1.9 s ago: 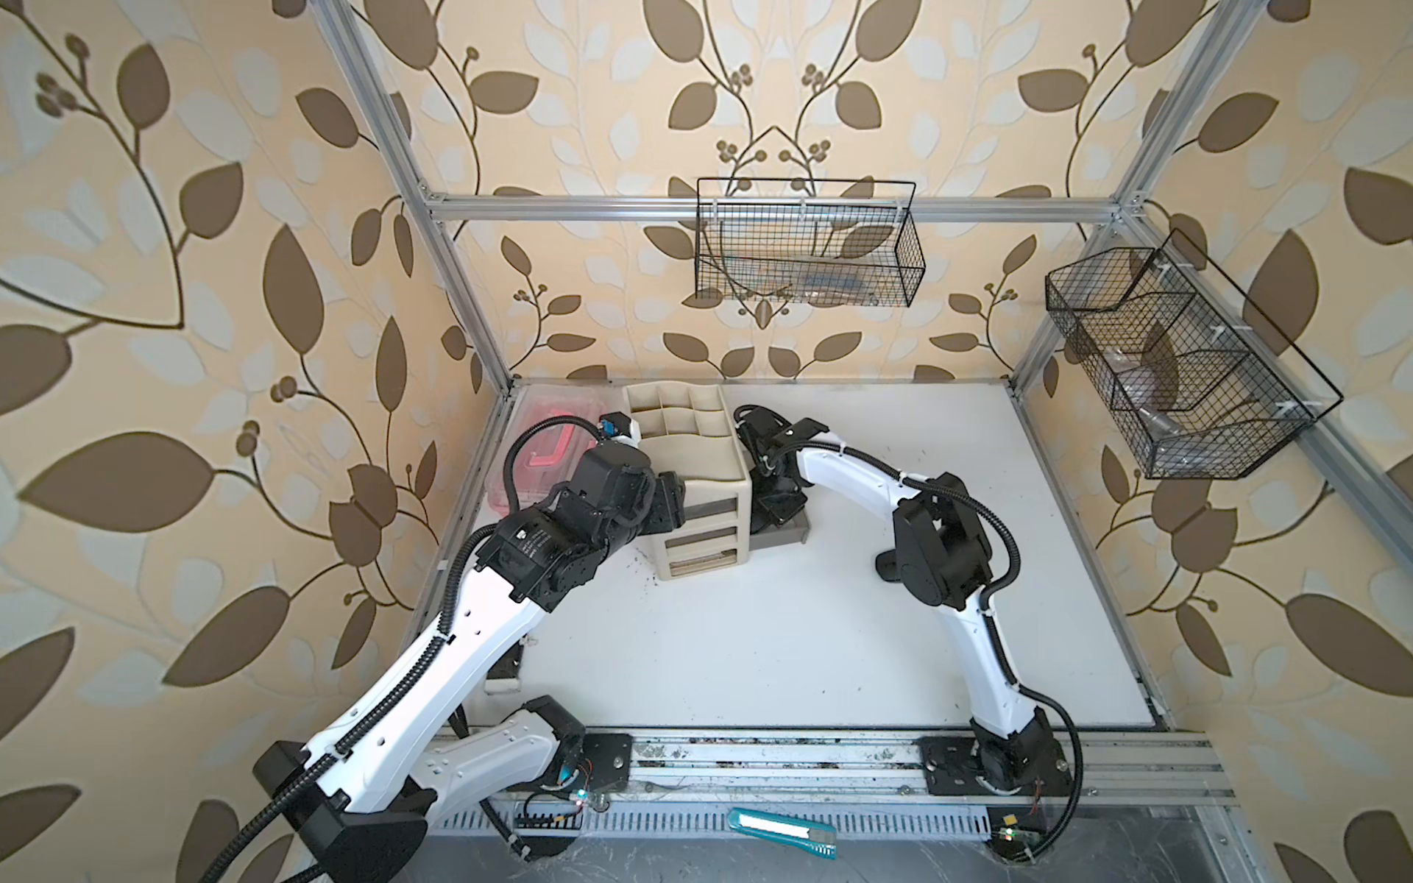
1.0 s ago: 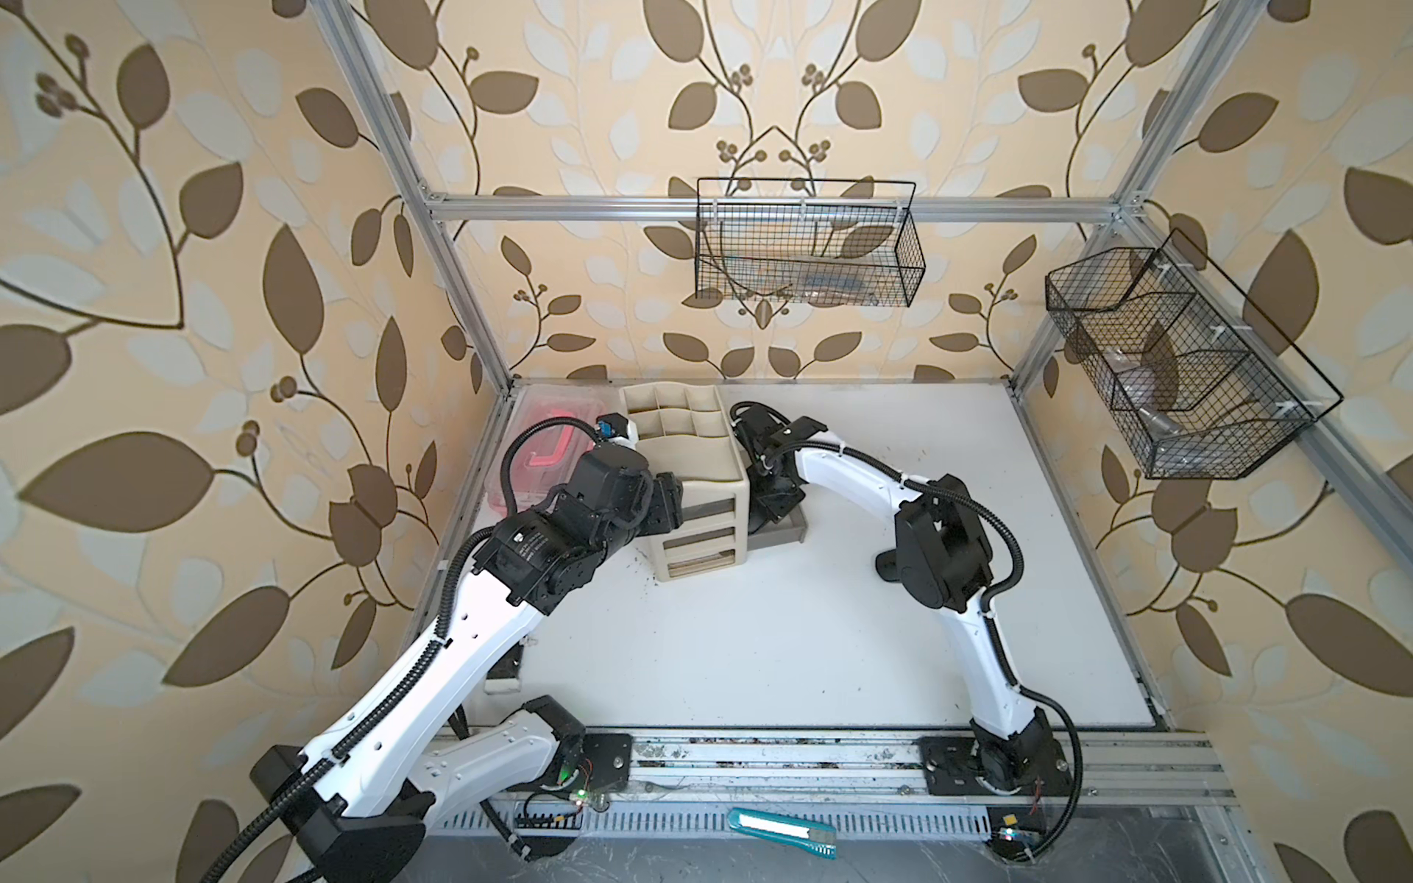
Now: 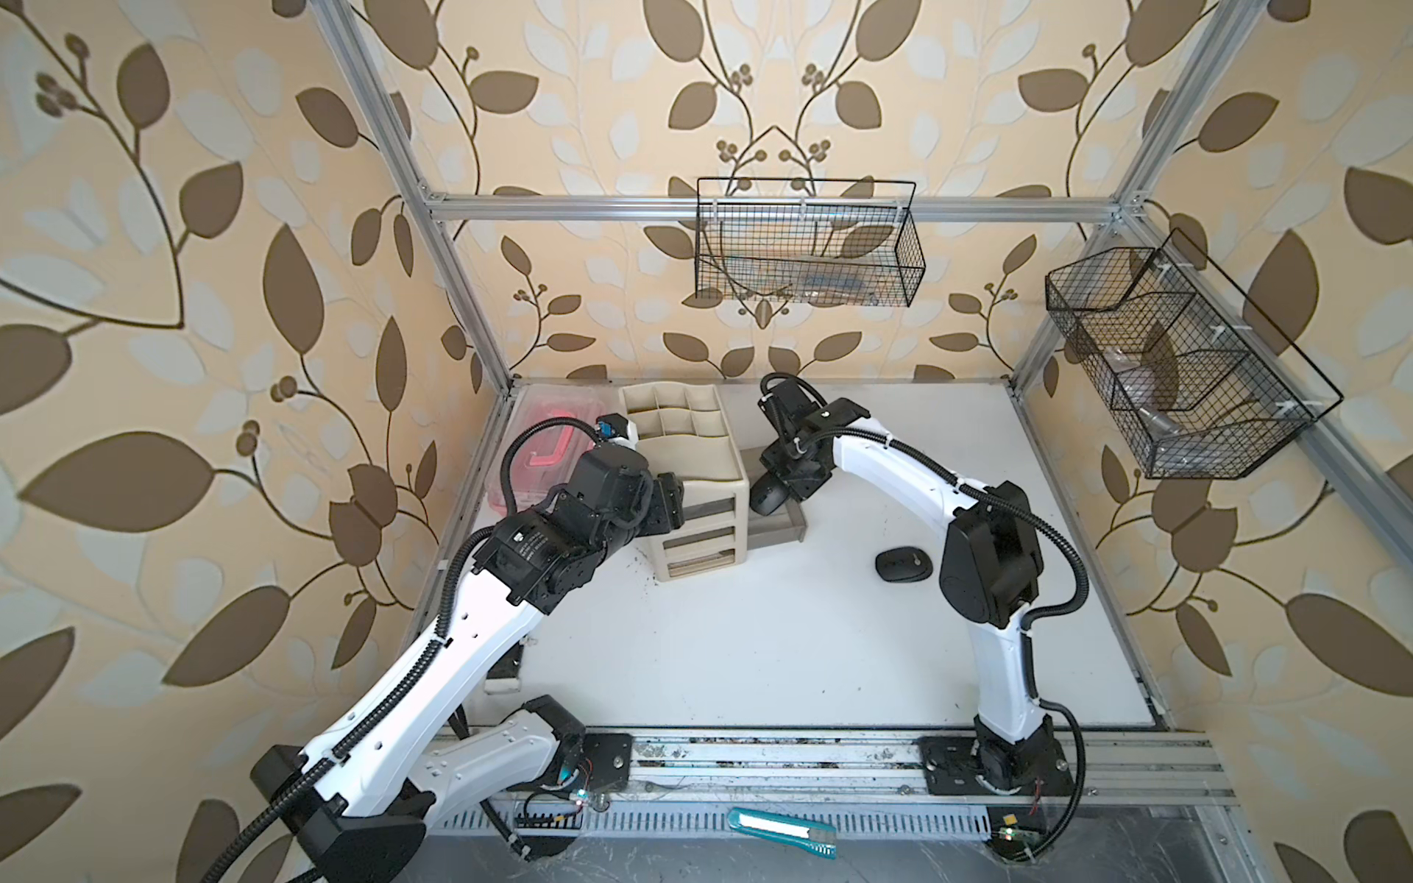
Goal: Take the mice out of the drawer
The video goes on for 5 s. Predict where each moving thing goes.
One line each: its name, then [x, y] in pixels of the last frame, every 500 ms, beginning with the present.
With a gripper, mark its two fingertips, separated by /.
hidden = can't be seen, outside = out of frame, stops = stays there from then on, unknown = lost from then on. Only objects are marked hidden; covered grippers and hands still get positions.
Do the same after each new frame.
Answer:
translucent grey drawer: [762, 497] [762, 497] [762, 497] [762, 497] [762, 497] [759, 497] [747, 499] [735, 502] [717, 506] [704, 510] [702, 512]
black computer mouse: [768, 494] [830, 483] [888, 519] [888, 524] [890, 528] [890, 528] [890, 528] [890, 528] [890, 528] [890, 528] hidden
robot's left gripper: [634, 494]/[679, 487] [629, 502]/[687, 497] [634, 512]/[691, 505] [637, 510]/[695, 503] [633, 508]/[694, 501] [593, 469]/[663, 458] [591, 442]/[650, 429] [613, 453]/[656, 445] [636, 453]/[672, 448] stops
robot's right gripper: [774, 469]/[793, 491] [836, 463]/[853, 488] [899, 501]/[912, 527] [899, 508]/[911, 534] [898, 499]/[913, 536] [874, 472]/[905, 505] [829, 471]/[865, 483] [796, 495]/[828, 498] [749, 506]/[779, 504] [738, 538]/[765, 542] [762, 512]/[787, 520]

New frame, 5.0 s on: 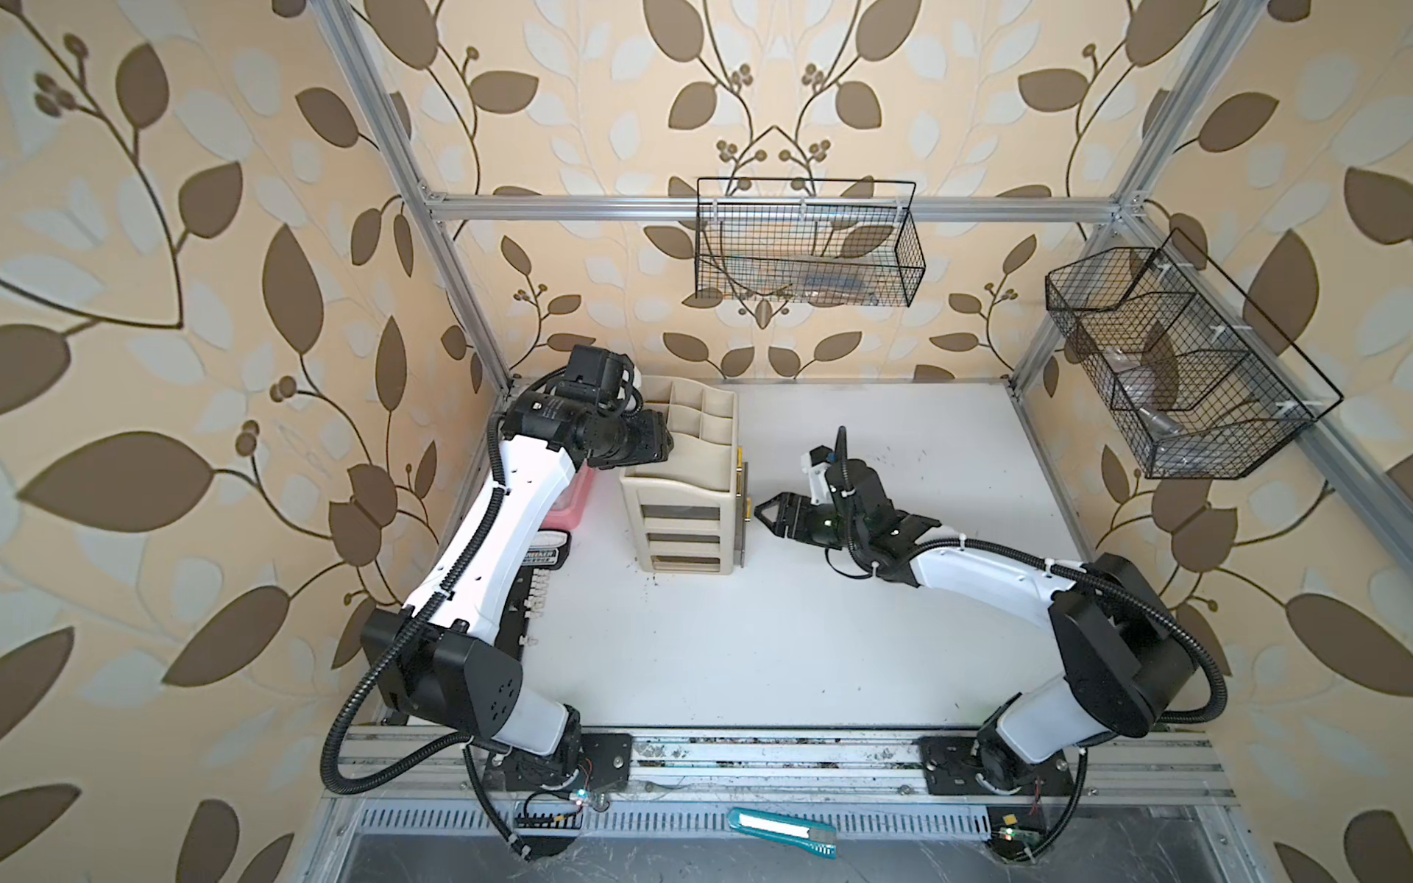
translucent grey drawer: hidden hidden hidden hidden hidden hidden [725, 488] [754, 490] [766, 490] stops
black computer mouse: hidden hidden hidden hidden hidden hidden [728, 473] [754, 474] stops
black computer mouse: hidden hidden hidden hidden hidden hidden [733, 506] [758, 507] stops
robot's left gripper: [638, 450]/[673, 445] [637, 450]/[672, 445] [633, 448]/[675, 443] [625, 443]/[663, 437] [629, 444]/[661, 438] [620, 456]/[649, 450] [610, 459]/[639, 453] [609, 459]/[639, 453] [603, 461]/[645, 452] [590, 445]/[645, 432] [597, 457]/[656, 444]
robot's right gripper: [756, 512]/[782, 519] [752, 540]/[775, 547] [764, 519]/[783, 528] [745, 481]/[752, 493] [735, 480]/[738, 488] [738, 480]/[738, 483] [768, 481]/[768, 483] [803, 480]/[804, 482] [807, 481]/[810, 489] [823, 446]/[839, 463] [775, 442]/[806, 467]

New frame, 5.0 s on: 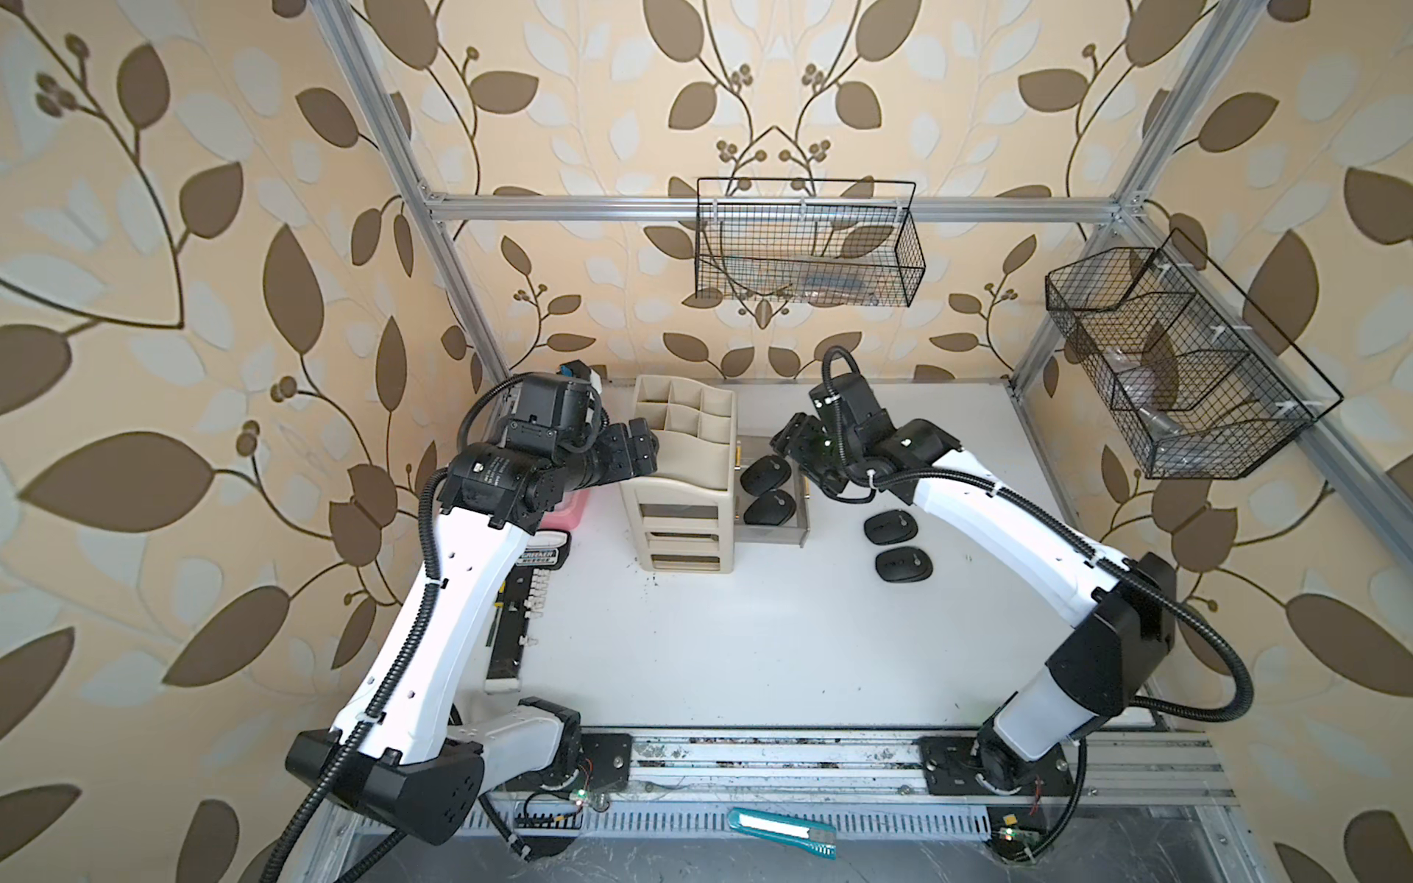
robot's left gripper: [597, 457]/[656, 444] [614, 456]/[663, 442] [625, 463]/[664, 451] [636, 463]/[661, 453] [639, 460]/[653, 453] [637, 464]/[651, 457] [638, 462]/[650, 456] [635, 462]/[653, 453] [631, 467]/[657, 453] [639, 465]/[656, 455] [646, 459]/[655, 454]
robot's right gripper: [775, 442]/[806, 468] [766, 467]/[792, 496] [761, 457]/[785, 488] stops

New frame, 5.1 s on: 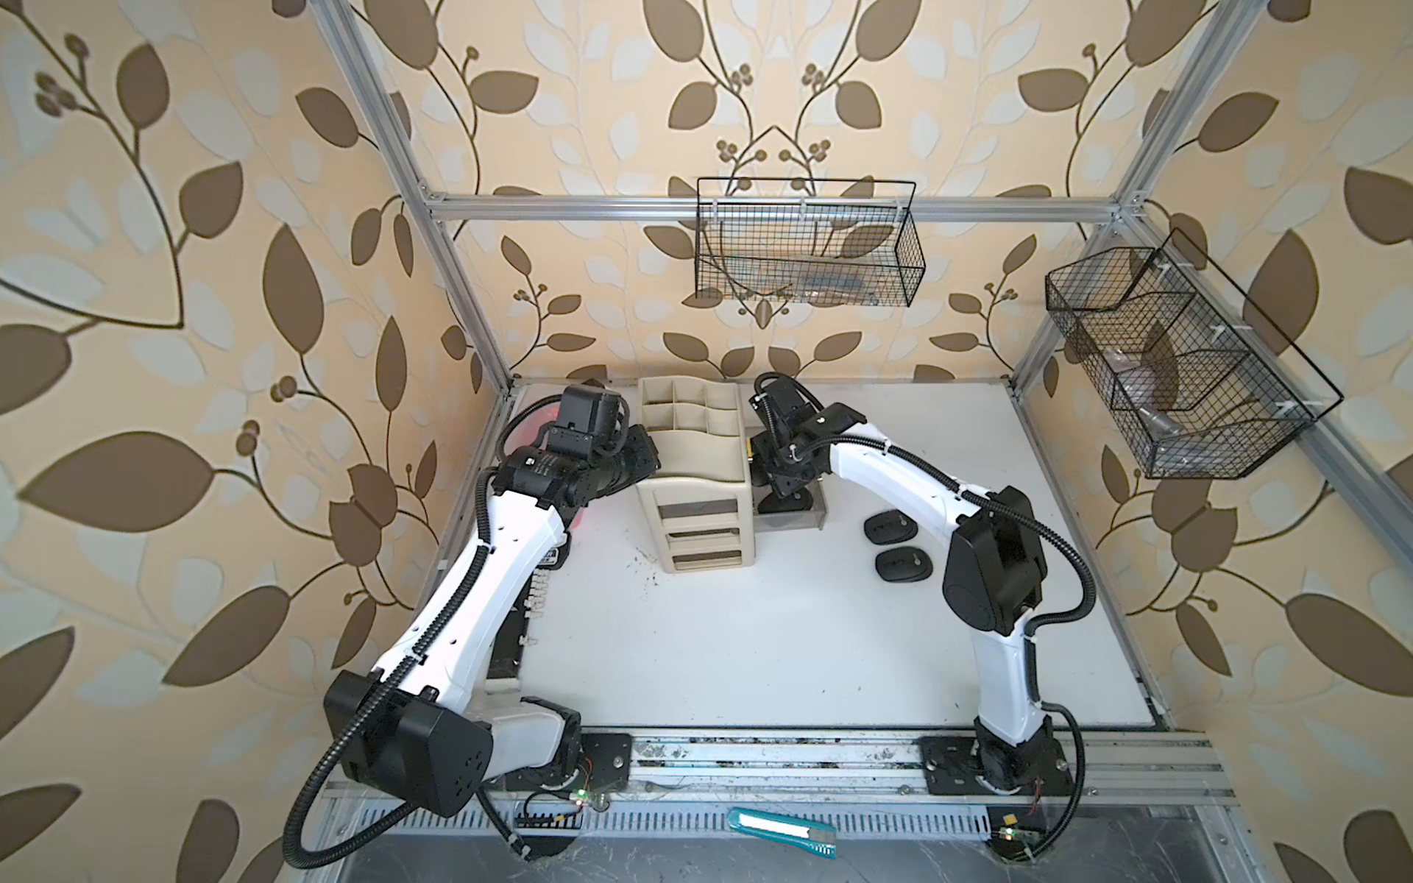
robot's right gripper: [760, 453]/[776, 484] [768, 448]/[782, 480] [776, 434]/[790, 467] [782, 438]/[800, 471] [776, 438]/[795, 471] [779, 449]/[799, 481] stops

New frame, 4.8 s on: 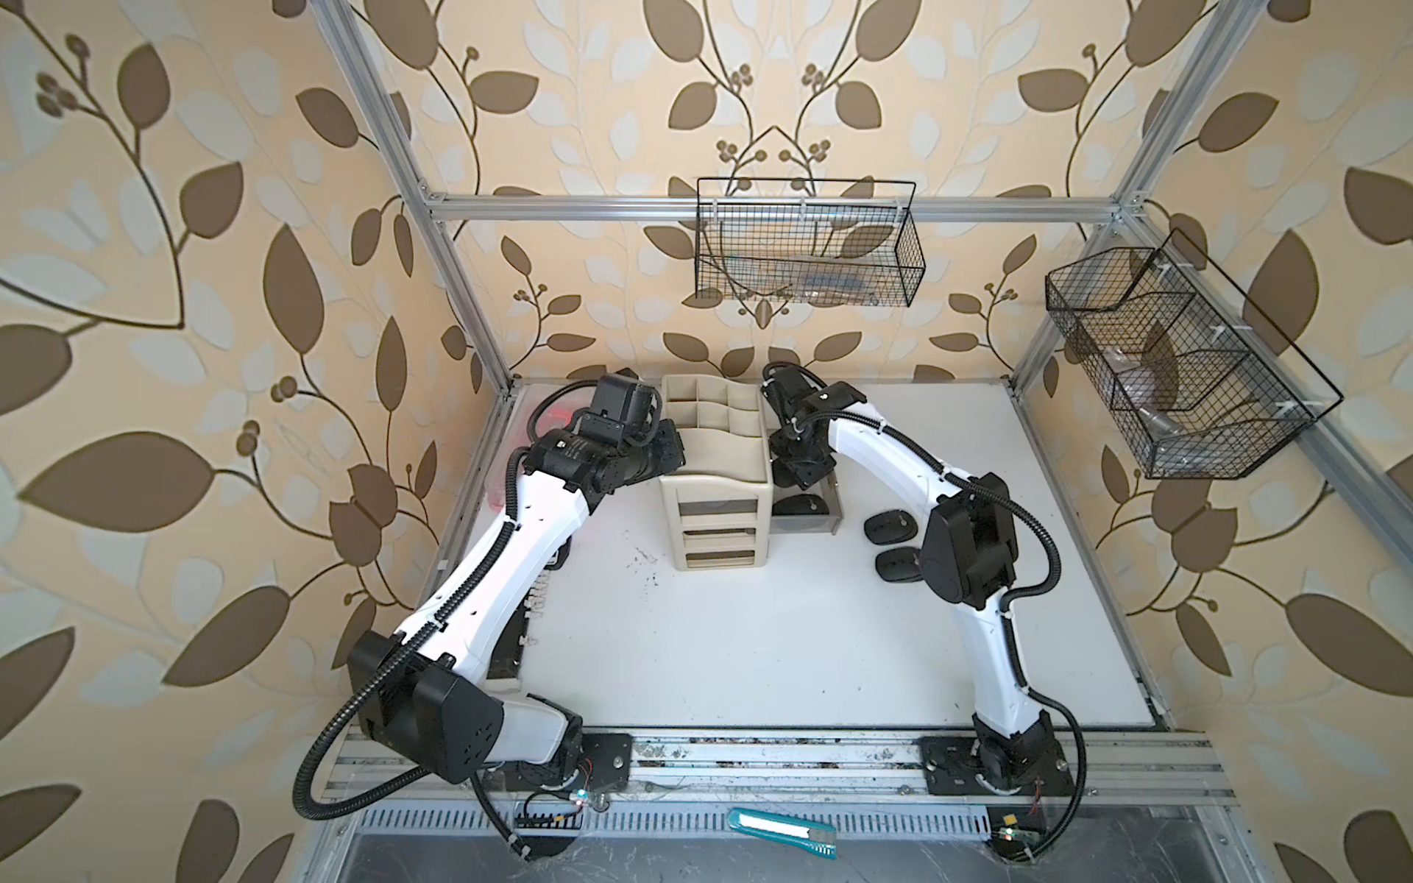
black computer mouse: [788, 468] [790, 466] [793, 464] [797, 459] [859, 531] [921, 604] [928, 617] [920, 617] stops
robot's right gripper: [785, 456]/[804, 481] [786, 452]/[805, 476] [785, 448]/[804, 475] [794, 443]/[812, 472] [859, 456]/[879, 488] [925, 582]/[950, 615] [911, 608]/[934, 642] [903, 587]/[928, 629] [886, 491]/[913, 533] [808, 447]/[834, 481] [807, 461]/[832, 492]

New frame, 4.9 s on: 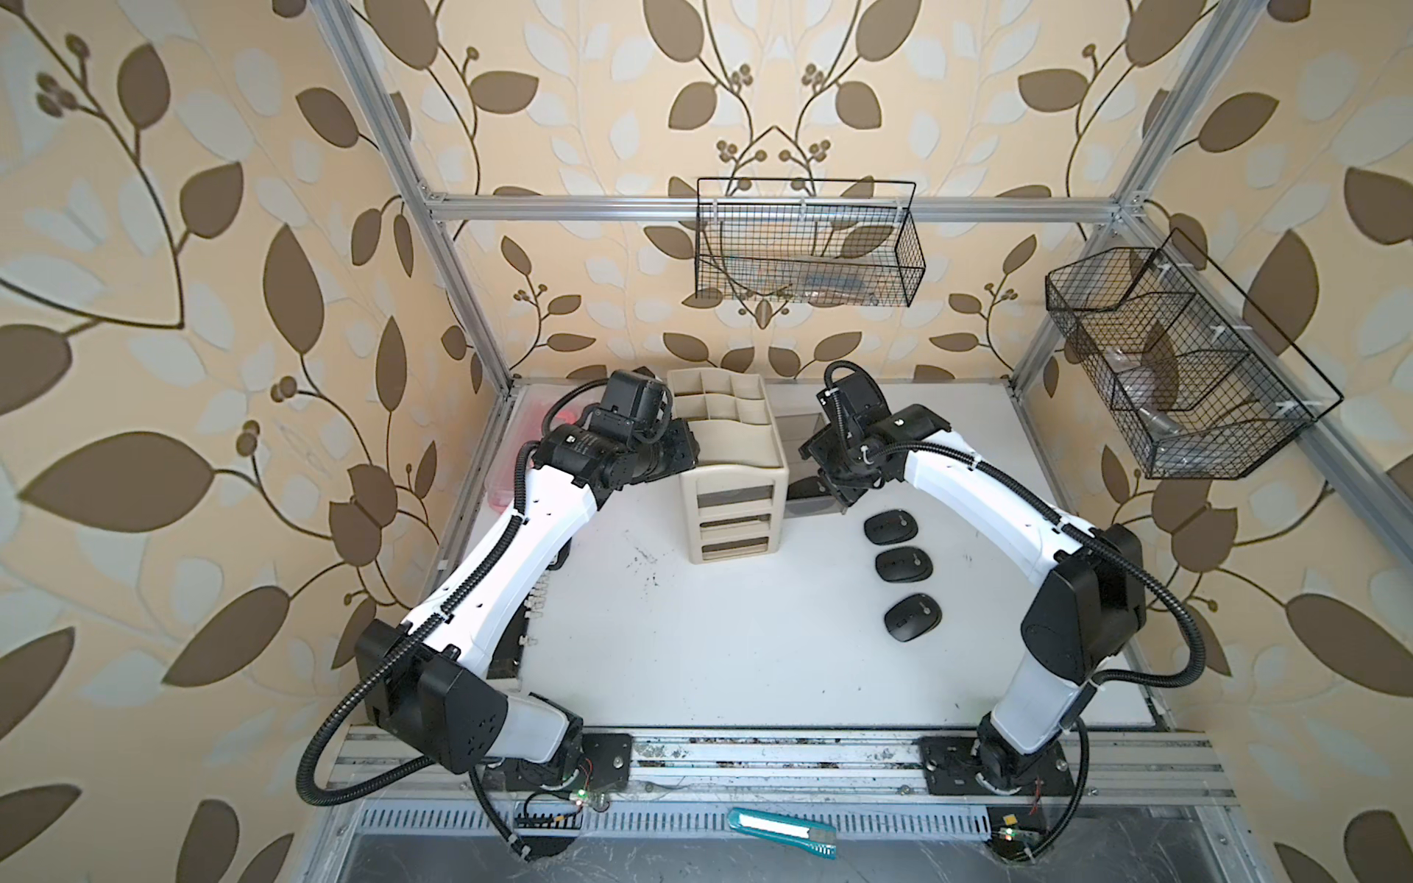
black computer mouse: [808, 490] [811, 492] [812, 492] [815, 495] [812, 492] [807, 485] [805, 483] [804, 481] [804, 481] [804, 470] [821, 446]
robot's right gripper: [806, 458]/[832, 490] [808, 462]/[834, 494] [794, 448]/[819, 478] [804, 457]/[831, 487] [801, 465]/[829, 494] [794, 445]/[822, 473] [796, 465]/[825, 494] [790, 464]/[818, 491] [792, 464]/[816, 487] [796, 452]/[820, 474] [820, 423]/[844, 447]

